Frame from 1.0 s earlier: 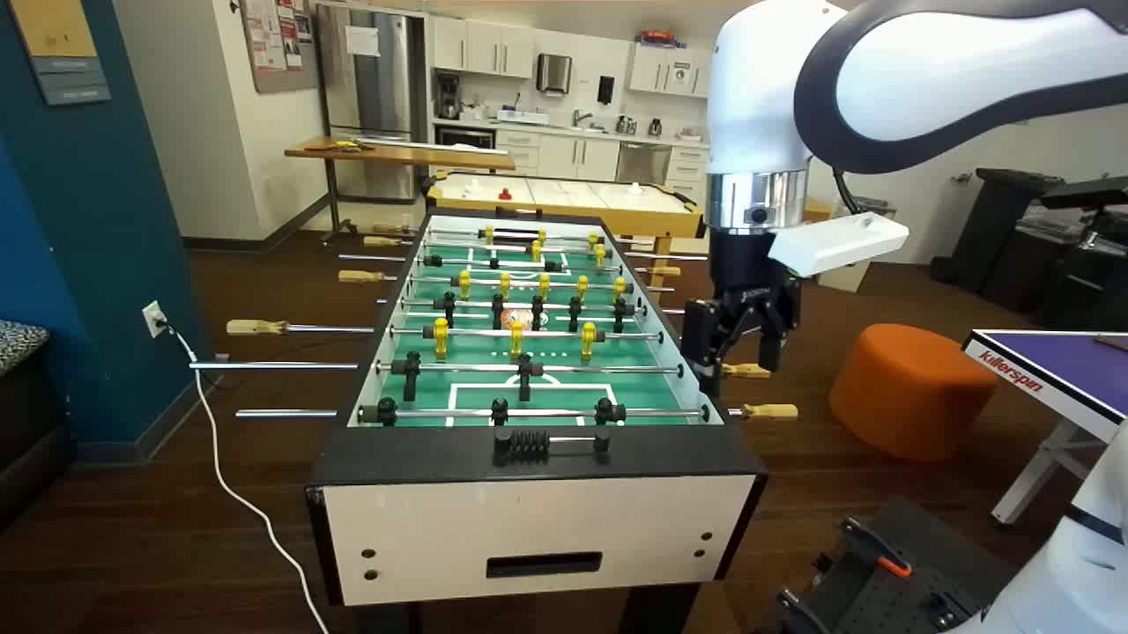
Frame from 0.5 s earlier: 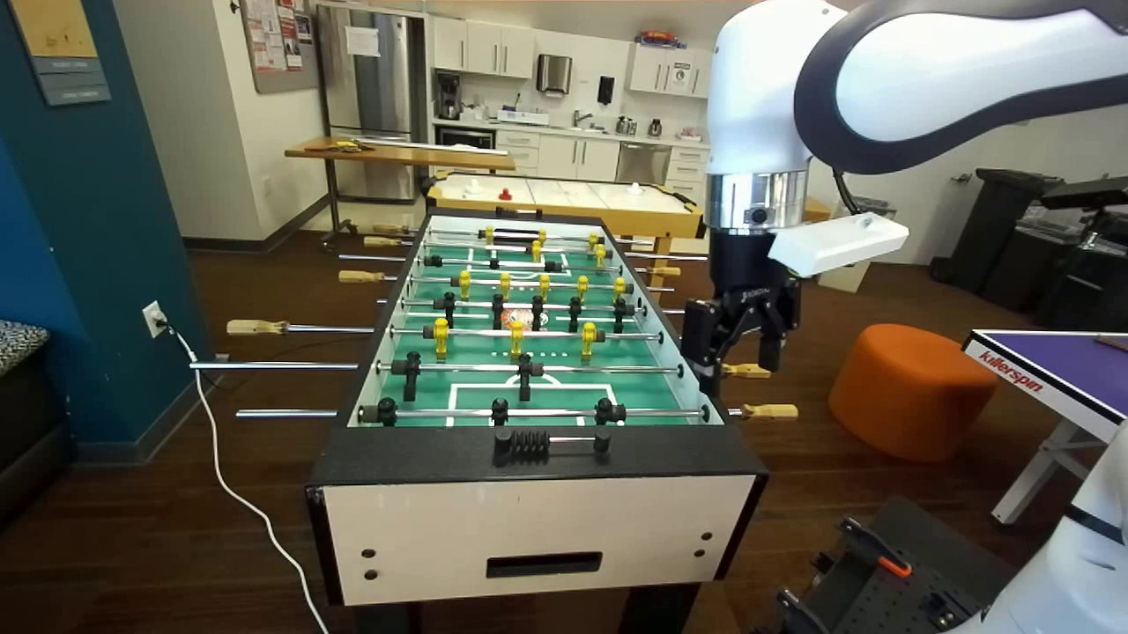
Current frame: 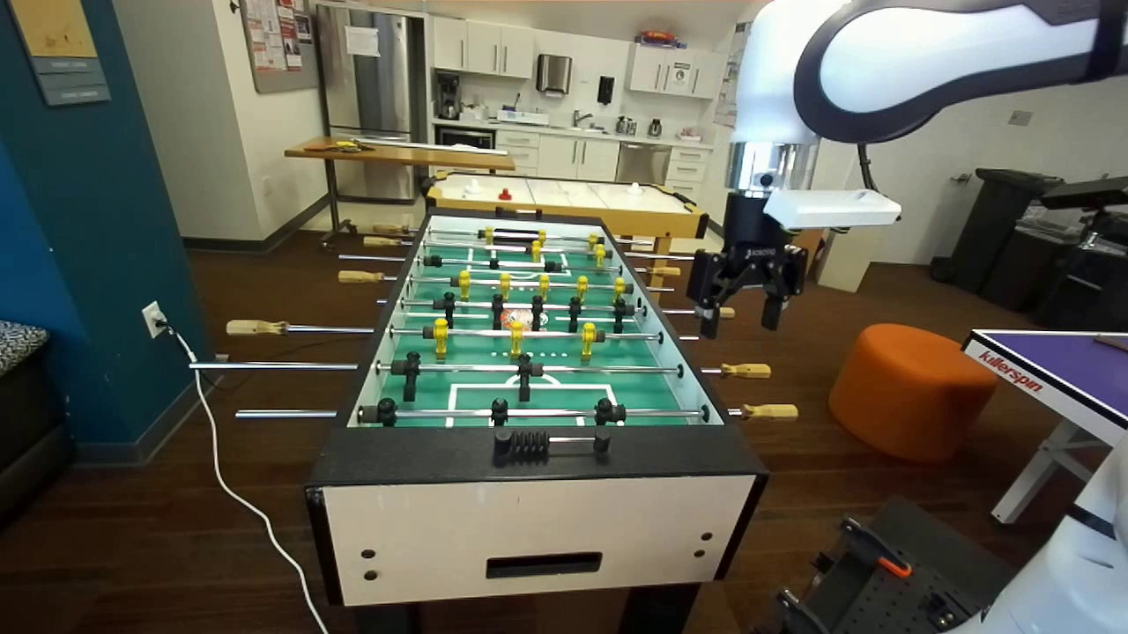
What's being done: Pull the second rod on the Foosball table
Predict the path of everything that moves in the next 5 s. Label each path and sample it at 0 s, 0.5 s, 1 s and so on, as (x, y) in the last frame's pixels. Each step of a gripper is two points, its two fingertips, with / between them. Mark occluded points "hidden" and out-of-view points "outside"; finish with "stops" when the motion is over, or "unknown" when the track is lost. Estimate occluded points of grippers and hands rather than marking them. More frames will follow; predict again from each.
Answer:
gripper: (764, 329)/(709, 337) (781, 290)/(727, 281) (789, 294)/(737, 278) (785, 292)/(735, 272) (788, 303)/(752, 278) (772, 329)/(751, 302) (767, 341)/(746, 315) (767, 347)/(747, 321) (766, 363)/(746, 338) (754, 373)/(736, 349) (748, 379)/(731, 356)

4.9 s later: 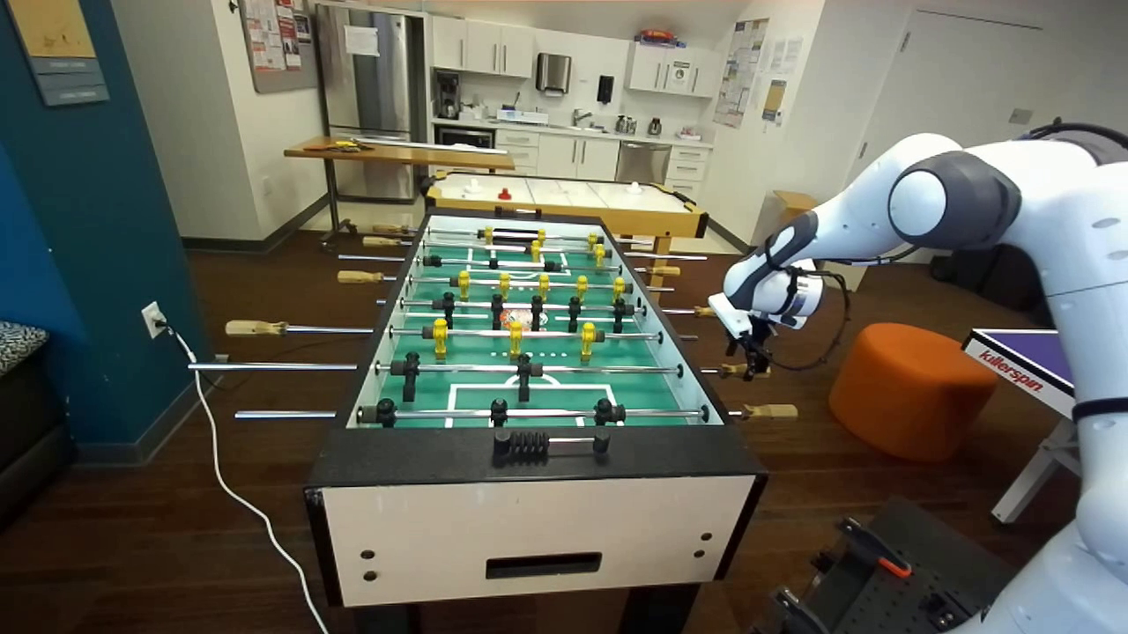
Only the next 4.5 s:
foosball rod with wooden handle: (479, 368) (479, 368) (479, 368) (487, 368) (494, 368) (515, 368) (543, 368) (566, 369) (581, 370) (591, 370)
gripper: (749, 378)/(732, 355) (745, 381)/(728, 358) (740, 382)/(724, 361) (734, 381)/(727, 372) (739, 381)/(733, 372) (769, 378)/(763, 370) (788, 378)/(783, 370) (805, 378)/(799, 370) (830, 378)/(824, 370) (842, 373)/(834, 361)

